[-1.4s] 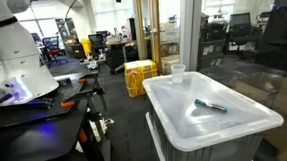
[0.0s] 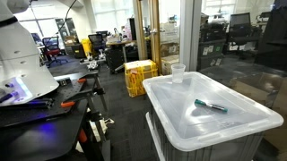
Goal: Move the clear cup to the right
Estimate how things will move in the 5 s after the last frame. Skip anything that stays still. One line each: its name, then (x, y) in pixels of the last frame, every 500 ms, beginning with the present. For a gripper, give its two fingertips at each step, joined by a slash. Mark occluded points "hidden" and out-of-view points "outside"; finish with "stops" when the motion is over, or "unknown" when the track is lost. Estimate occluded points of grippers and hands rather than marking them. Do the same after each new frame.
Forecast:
gripper: outside outside/(154, 4) (165, 10)/(158, 13) (168, 24)/(160, 24) (173, 36)/(164, 34) (179, 45)/(170, 42) (184, 51)/(175, 48) (185, 58)/(176, 54) (186, 63)/(177, 58) (185, 67)/(177, 62) (185, 71)/(177, 65)

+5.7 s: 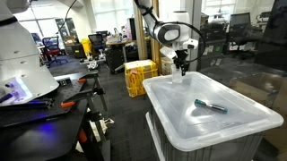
clear plastic cup: (178, 73) (178, 73) (179, 72) (186, 64) (198, 58) (204, 59) (205, 63) (203, 67) (199, 69) (198, 73) (199, 78)
gripper: (184, 75)/(178, 71) (182, 73)/(181, 73) (183, 72)/(183, 72) (190, 63)/(189, 63) (204, 54)/(203, 54) (209, 56)/(209, 55) (209, 62)/(209, 62) (207, 66)/(207, 65) (202, 69)/(202, 69) (200, 75)/(200, 74) (202, 78)/(202, 78)

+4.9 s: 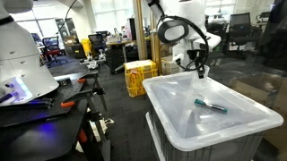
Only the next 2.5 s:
clear plastic cup: (199, 77) (201, 81) (202, 84) stops
gripper: (202, 78)/(201, 77) (203, 81)/(203, 80) (206, 83)/(203, 76) (208, 75)/(204, 65) (204, 52)/(198, 45) (197, 33)/(189, 30)

